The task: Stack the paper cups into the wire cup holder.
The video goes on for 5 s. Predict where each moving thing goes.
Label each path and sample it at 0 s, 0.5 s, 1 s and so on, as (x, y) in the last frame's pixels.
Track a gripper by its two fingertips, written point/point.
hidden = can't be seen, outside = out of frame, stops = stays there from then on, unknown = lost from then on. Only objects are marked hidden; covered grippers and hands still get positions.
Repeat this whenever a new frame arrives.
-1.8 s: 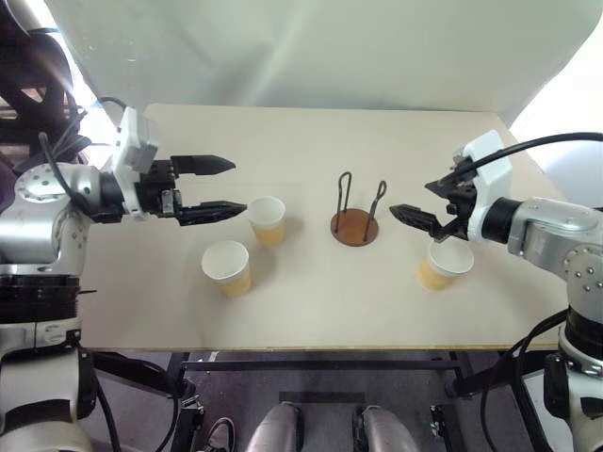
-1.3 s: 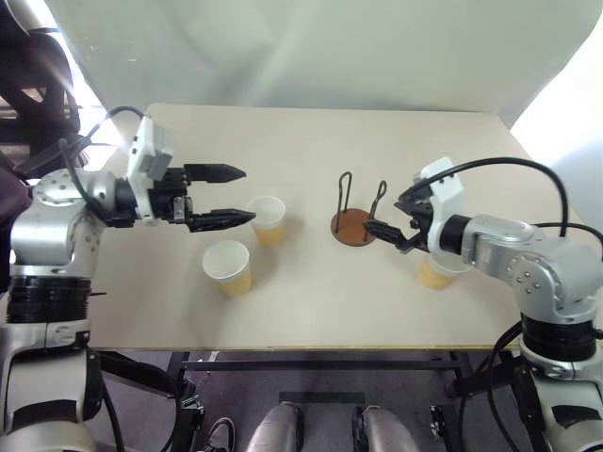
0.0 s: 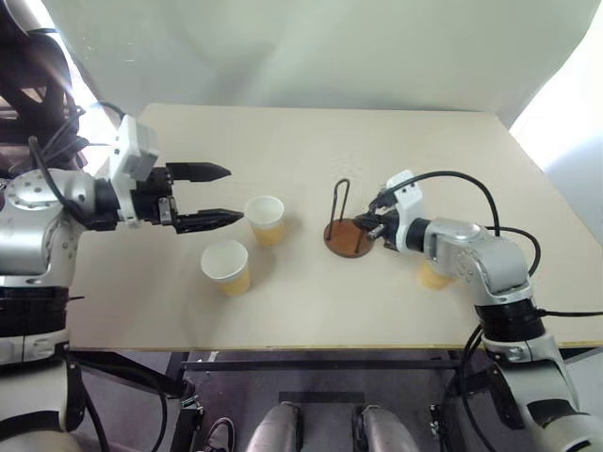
wire cup holder with wooden base: (351, 227) (327, 273) (322, 281) (321, 282) (323, 284) (325, 285) (324, 285) (323, 286) (322, 286) (318, 287) (316, 288)
yellow and white paper cup: (445, 264) (442, 262) (441, 262) (441, 262) (444, 263) (447, 264) (447, 263) (446, 263) (435, 231) (367, 227) (323, 233)
left gripper: (232, 173)/(244, 215) (239, 169)/(251, 211) (240, 170)/(251, 212) (240, 170)/(250, 212) (242, 167)/(251, 210) (245, 167)/(252, 210) (242, 170)/(250, 213) (240, 173)/(247, 216) (239, 176)/(246, 221) (228, 210)/(226, 258) (221, 230)/(213, 280)
right gripper: (358, 218)/(352, 221) (337, 263)/(333, 269) (332, 271)/(329, 278) (332, 272)/(329, 281) (359, 268)/(355, 295) (407, 263)/(400, 305) (423, 265)/(416, 298) (440, 268)/(431, 291) (445, 236)/(429, 254) (374, 233)/(361, 251) (329, 238)/(318, 256)

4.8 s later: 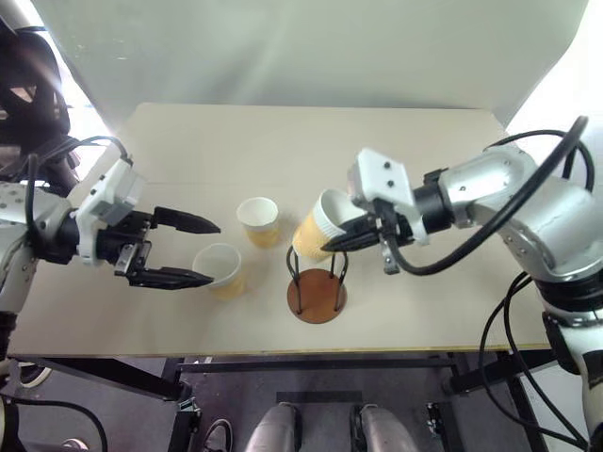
wire cup holder with wooden base: (316, 288) (316, 288) (316, 288) (316, 288) (316, 288) (315, 290) (315, 290) (317, 291) (323, 293) (328, 295) (333, 298)
yellow and white paper cup: (326, 225) (319, 245) (326, 247) (318, 259) (316, 275) (314, 277) (314, 277) (317, 278) (324, 280) (329, 282) (335, 286)
yellow and white paper cup: (219, 271) (219, 271) (219, 271) (219, 271) (219, 271) (216, 273) (216, 273) (235, 262) (282, 236) (318, 225) (333, 240)
yellow and white paper cup: (257, 222) (257, 222) (257, 222) (257, 222) (257, 222) (255, 223) (255, 223) (258, 224) (265, 224) (271, 226) (276, 227)
left gripper: (221, 231)/(214, 280) (220, 228)/(212, 280) (220, 228)/(213, 280) (222, 224)/(215, 276) (203, 215)/(199, 265) (213, 246)/(202, 293) (219, 262)/(206, 302) (236, 266)/(230, 295) (278, 237)/(279, 261) (311, 226)/(315, 246) (323, 241)/(325, 261)
right gripper: (332, 232)/(320, 249) (326, 249)/(315, 266) (332, 250)/(321, 269) (317, 254)/(318, 272) (378, 186)/(377, 218) (479, 140)/(483, 189) (463, 170)/(465, 218) (469, 172)/(468, 222) (488, 175)/(484, 232) (504, 180)/(494, 240) (496, 192)/(479, 251)

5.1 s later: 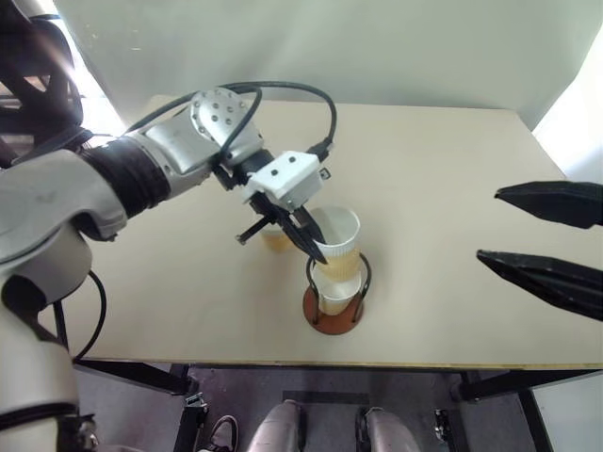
yellow and white paper cup: (335, 243) (337, 254) (338, 270) (341, 281) (344, 282) (344, 280) (344, 280) (344, 280) (343, 281) (341, 282) (338, 283)
yellow and white paper cup: (277, 227) (277, 227) (277, 227) (279, 226) (282, 225) (282, 225) (282, 225) (322, 207) (372, 183) (377, 211) (355, 241)
left gripper: (326, 244)/(327, 264) (328, 256)/(327, 274) (337, 257)/(318, 280) (312, 236)/(290, 263) (259, 198)/(253, 225) (279, 215)/(272, 238) (286, 228)/(285, 239) (319, 209)/(321, 220) (363, 182)/(365, 197) (366, 210)/(366, 225) (346, 244)/(344, 255)
right gripper: (495, 195)/(476, 253) (499, 194)/(480, 252) (499, 197)/(479, 254) (495, 196)/(477, 252) (486, 196)/(472, 250) (487, 189)/(474, 243) (485, 189)/(472, 243) (516, 192)/(496, 269) (556, 187)/(528, 294) (575, 198)/(538, 306) (577, 210)/(533, 314)

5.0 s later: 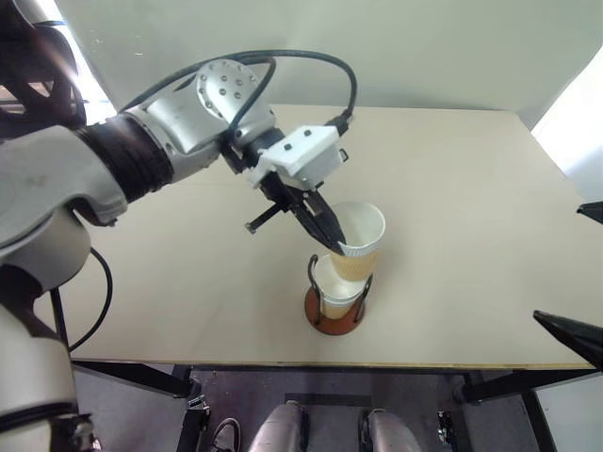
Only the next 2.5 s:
yellow and white paper cup: (355, 241) (348, 251) (344, 255) (343, 259) (341, 268) (338, 277)
left gripper: (346, 244)/(344, 255) (338, 254)/(336, 265) (334, 258)/(332, 269) (317, 243)/(315, 259) (275, 206)/(272, 232) (232, 169)/(230, 206)
right gripper: (577, 210)/(533, 314) (574, 211)/(530, 313) (573, 210)/(529, 312) (568, 207)/(529, 304) (557, 202)/(529, 284) (546, 197)/(529, 264)

